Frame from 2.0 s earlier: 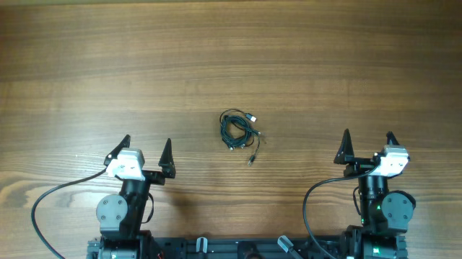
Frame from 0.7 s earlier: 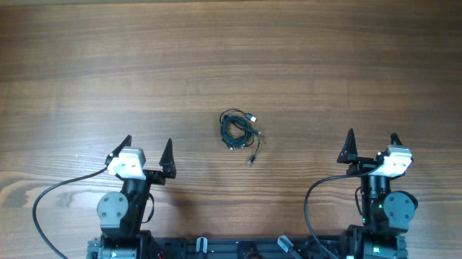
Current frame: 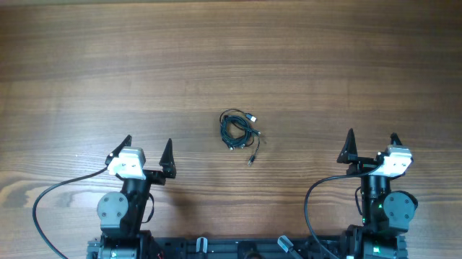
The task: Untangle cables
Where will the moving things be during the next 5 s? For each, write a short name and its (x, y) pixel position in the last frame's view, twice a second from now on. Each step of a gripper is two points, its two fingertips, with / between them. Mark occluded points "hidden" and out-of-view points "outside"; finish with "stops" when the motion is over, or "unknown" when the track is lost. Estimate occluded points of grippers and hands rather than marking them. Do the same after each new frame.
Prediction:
robot's left gripper: (130, 136)/(168, 139) (130, 136)/(168, 139) (135, 141)/(170, 141) (132, 132)/(168, 132) (132, 132)/(168, 132) (131, 132)/(167, 132) (131, 132)/(167, 132) (133, 134)/(168, 133) (125, 123)/(162, 122) (145, 111)/(177, 109) (176, 109)/(205, 106)

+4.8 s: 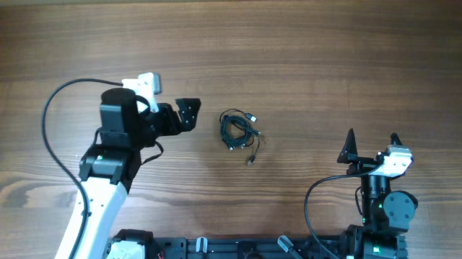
tangled black cable bundle: (238, 132) (238, 132) (238, 132) (237, 132) (224, 132) (208, 127) (207, 114) (206, 109) (206, 112) (212, 114) (227, 116)
robot's left gripper: (168, 105)/(198, 101) (177, 112)/(206, 107) (192, 120)/(218, 114) (215, 120)/(227, 118) (195, 123)/(195, 123) (184, 140)/(191, 132) (187, 119)/(187, 119) (185, 111)/(185, 111) (186, 110)/(186, 110) (203, 120)/(203, 120) (224, 124)/(224, 124)
robot's right gripper: (351, 130)/(391, 134) (351, 130)/(391, 134) (351, 130)/(391, 134) (351, 130)/(391, 134) (351, 130)/(391, 134) (351, 130)/(391, 134) (351, 130)/(392, 134) (334, 132)/(342, 138) (304, 116)/(311, 131) (235, 137)/(243, 136) (250, 132)/(250, 132)

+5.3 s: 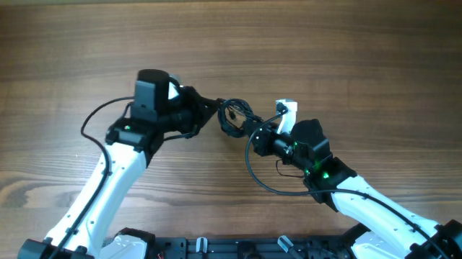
tangled black cable bundle: (236, 117) (243, 117) (243, 125) (247, 132) (252, 126) (249, 123) (251, 120) (253, 117) (243, 110) (216, 98) (224, 110)
robot's left gripper: (217, 103)/(217, 103) (212, 125)/(228, 108) (222, 108)/(222, 107) (241, 135)/(242, 135) (225, 123)/(249, 123) (216, 113)/(216, 112) (207, 96)/(207, 96) (234, 103)/(235, 103) (244, 108)/(244, 108) (189, 79)/(189, 79) (227, 99)/(227, 99)
robot's right gripper: (245, 126)/(245, 126) (251, 124)/(252, 125) (243, 123)/(257, 140) (240, 142)/(249, 137) (256, 123)/(256, 124) (244, 121)/(259, 133) (242, 127)/(243, 127) (241, 129)/(242, 132) (248, 127)/(248, 128) (245, 143)/(246, 144) (244, 127)/(255, 135)

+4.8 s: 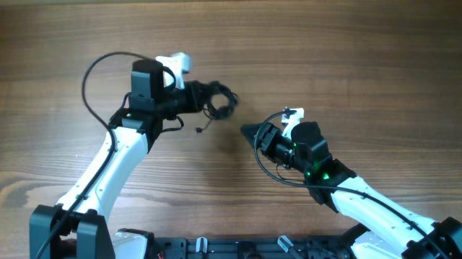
tangled black cable bundle: (219, 102) (226, 119) (214, 121) (210, 119) (219, 129) (220, 130) (219, 127) (214, 126) (221, 126) (231, 120) (236, 119)
robot's left gripper: (211, 88)/(211, 88) (220, 102)/(220, 102) (209, 108)/(209, 108) (198, 102)/(198, 102) (199, 103)/(201, 99) (203, 124)/(219, 120) (206, 137)/(214, 132) (198, 109)/(198, 109) (222, 123)/(222, 123) (199, 123)/(228, 120) (226, 131)/(237, 118)
robot's right gripper: (242, 128)/(253, 137) (242, 126)/(255, 133) (236, 136)/(251, 133) (235, 140)/(252, 137) (235, 136)/(252, 132) (278, 110)/(292, 116) (276, 118)/(290, 127) (269, 126)/(283, 133) (231, 144)/(245, 132) (242, 114)/(243, 114) (243, 113)/(244, 113)

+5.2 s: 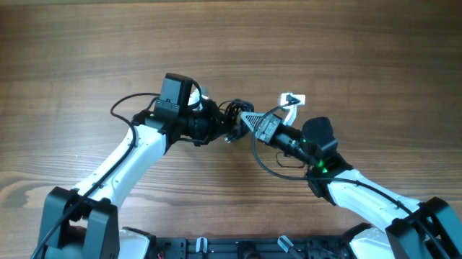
tangled black cable bundle: (237, 119) (203, 108) (203, 125) (203, 130) (207, 130) (211, 129) (216, 128) (218, 129) (219, 131) (218, 132) (221, 124)
robot's left gripper: (234, 126)/(235, 125) (191, 103)/(192, 103) (193, 123)/(194, 123) (193, 128)/(194, 128) (162, 108)/(164, 107) (196, 118)/(197, 118) (204, 121)/(205, 121) (209, 122)/(210, 123) (210, 123)/(212, 123) (214, 124)/(215, 124) (217, 121)/(217, 121)
robot's right gripper: (243, 115)/(244, 116) (239, 128)/(250, 121) (209, 135)/(225, 114) (219, 130)/(220, 129) (230, 113)/(242, 106) (212, 137)/(217, 129) (216, 137)/(224, 128) (223, 130)/(233, 122) (222, 138)/(230, 131) (228, 139)/(229, 139) (231, 115)/(232, 115)

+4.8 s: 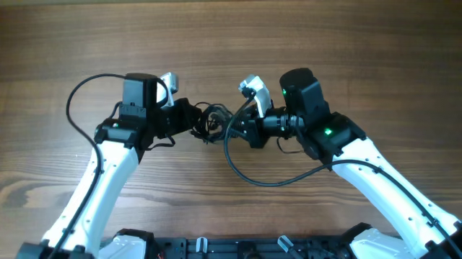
tangled black cable bundle: (212, 122) (235, 126) (226, 119) (229, 121) (232, 122) (217, 115) (199, 105) (204, 121) (204, 101) (201, 102) (209, 115)
robot's left gripper: (197, 113)/(198, 113) (219, 116)/(226, 116) (211, 123)/(217, 126) (199, 117)/(214, 120) (169, 122)/(188, 103) (231, 133)/(241, 130) (186, 106)/(186, 106) (195, 119)/(196, 119) (193, 109)/(194, 108) (188, 101)/(188, 101) (201, 112)/(202, 112)
robot's right gripper: (224, 123)/(224, 123) (245, 113)/(246, 113) (229, 109)/(229, 108) (239, 105)/(239, 105) (239, 106)/(239, 105) (238, 103)/(239, 103) (261, 85)/(278, 89) (216, 122)/(227, 111) (234, 79)/(234, 79) (221, 101)/(232, 90) (223, 109)/(239, 99)

